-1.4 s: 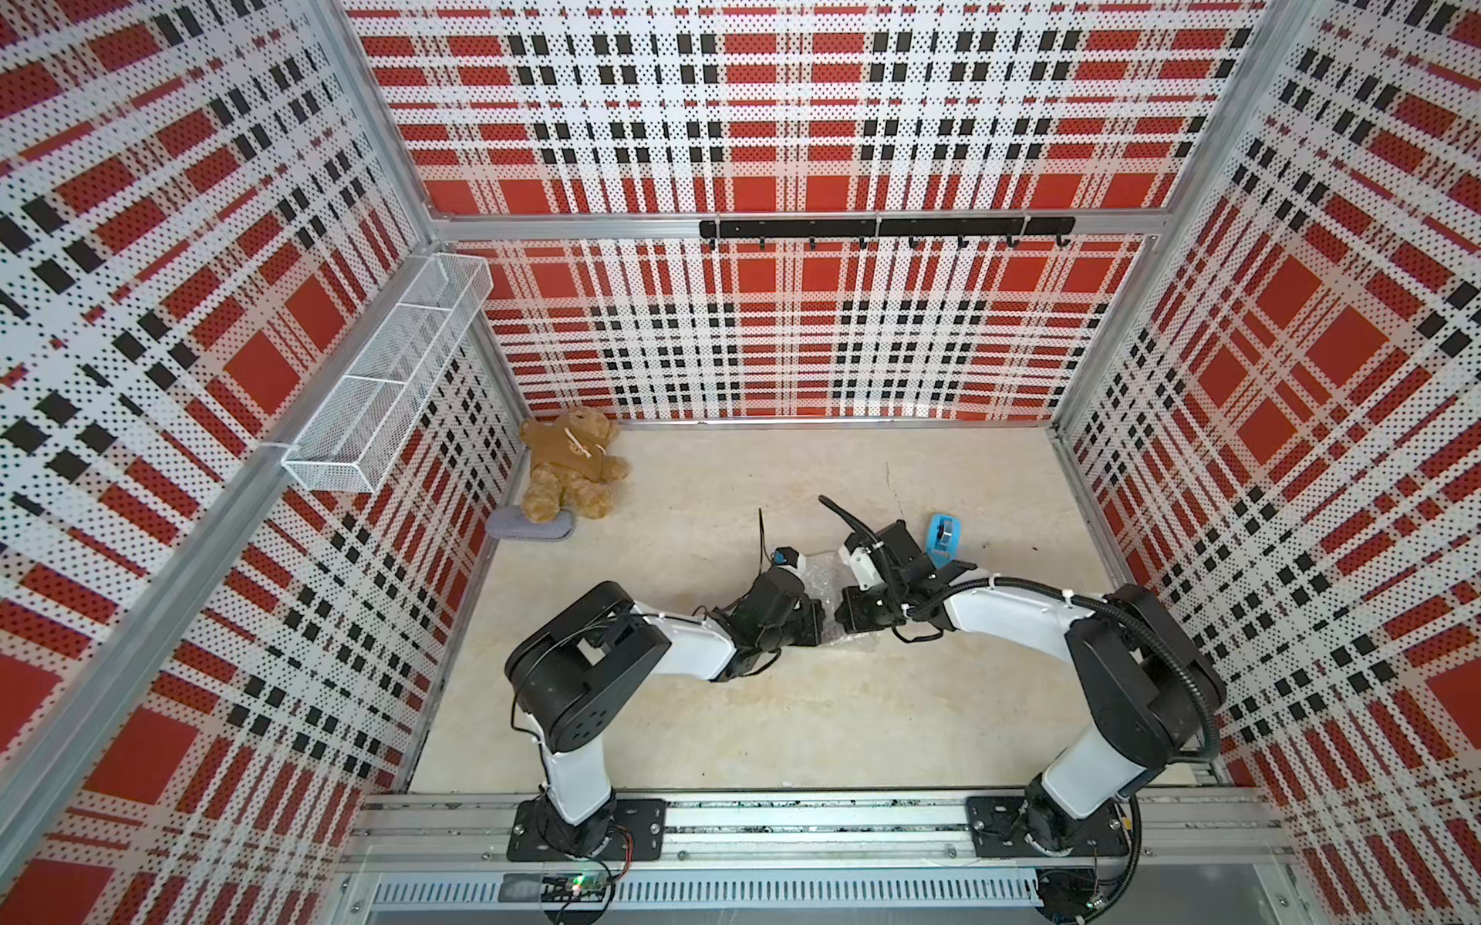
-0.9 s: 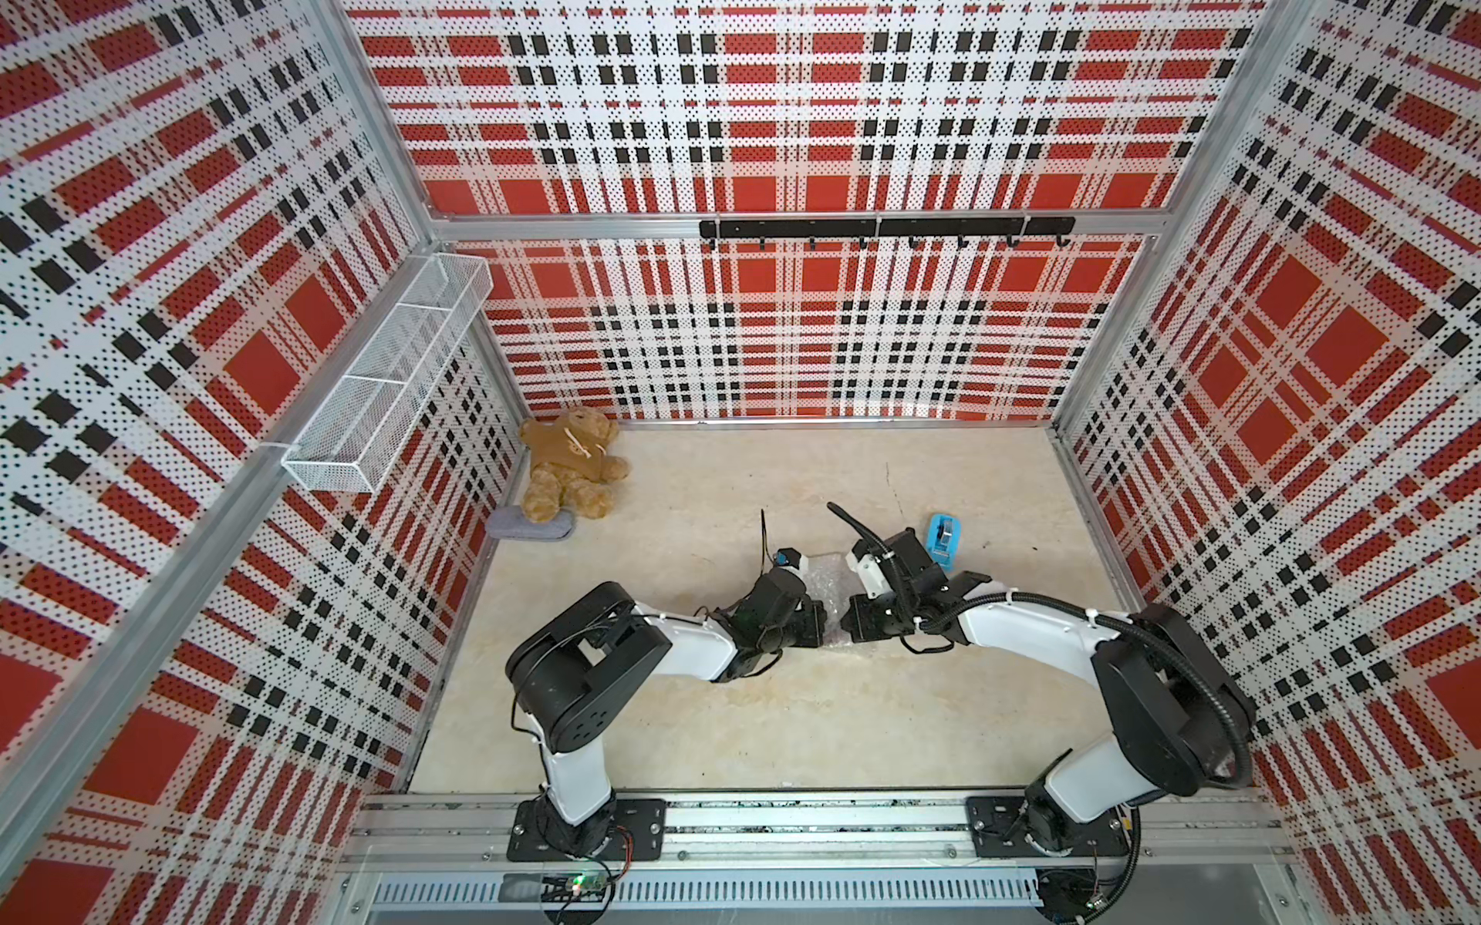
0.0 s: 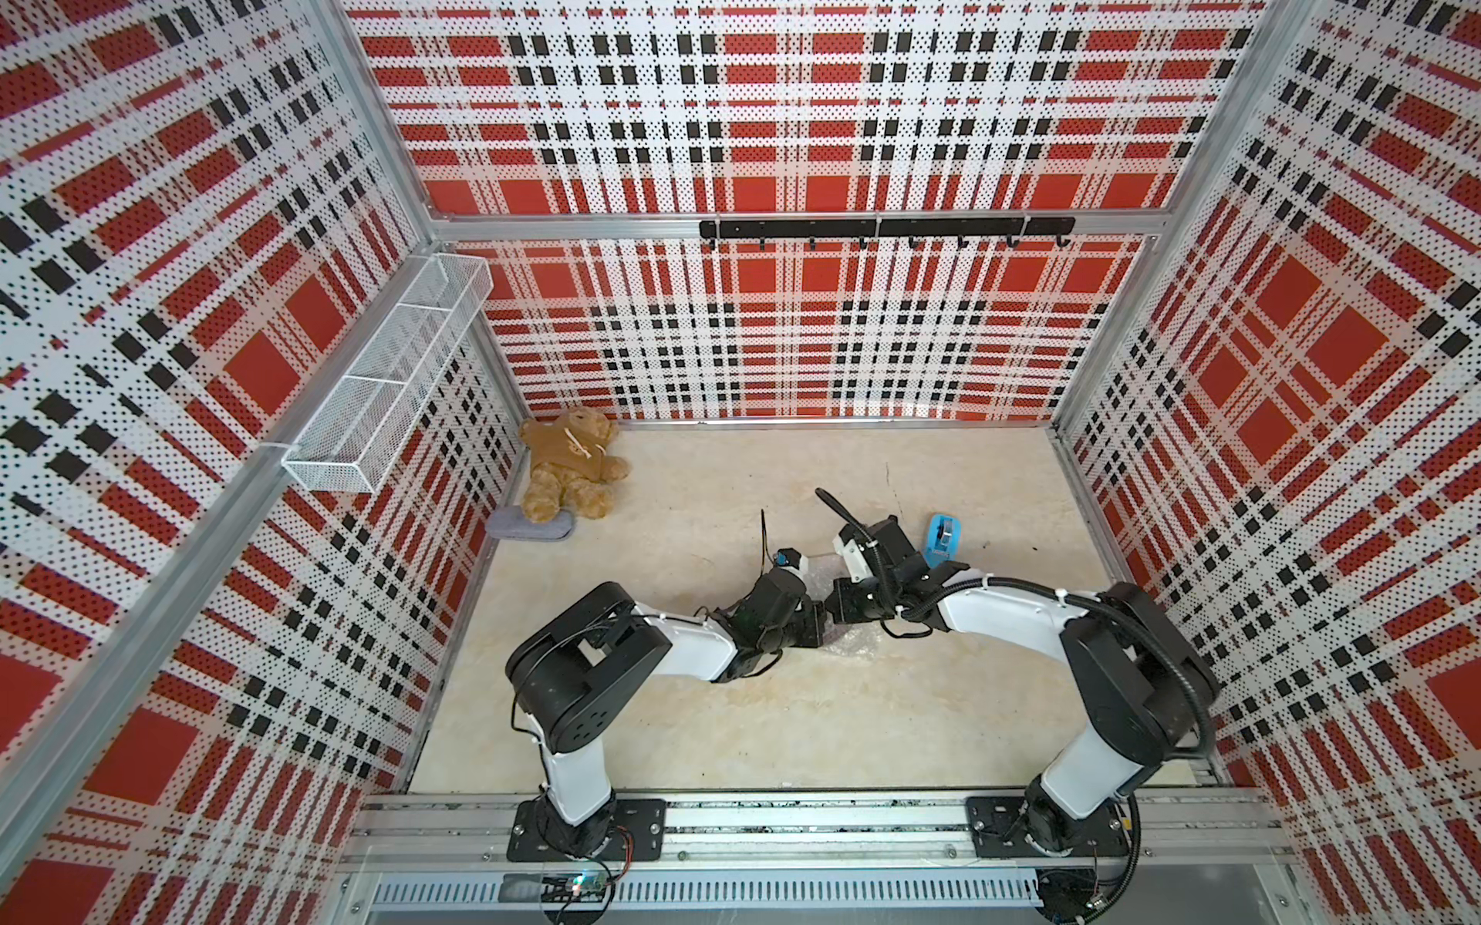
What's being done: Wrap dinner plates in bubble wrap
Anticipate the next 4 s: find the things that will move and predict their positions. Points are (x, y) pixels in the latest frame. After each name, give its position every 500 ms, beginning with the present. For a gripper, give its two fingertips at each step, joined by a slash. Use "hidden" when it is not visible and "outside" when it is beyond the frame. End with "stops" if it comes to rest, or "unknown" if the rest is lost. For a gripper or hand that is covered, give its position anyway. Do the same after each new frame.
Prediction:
robot's left gripper: (824, 618)/(825, 618) (824, 619)/(825, 619) (824, 619)/(825, 619) (825, 619)/(826, 619) (824, 618)/(827, 618) (785, 609)/(803, 607) (551, 571)/(592, 539) (545, 567)/(599, 542) (558, 551)/(615, 535)
robot's right gripper: (826, 606)/(827, 606) (819, 590)/(821, 590) (813, 575)/(815, 575) (812, 582)/(814, 583) (816, 590)/(818, 591) (814, 587)/(815, 588) (898, 517)/(946, 529) (986, 558)/(1043, 571) (970, 540)/(1026, 543)

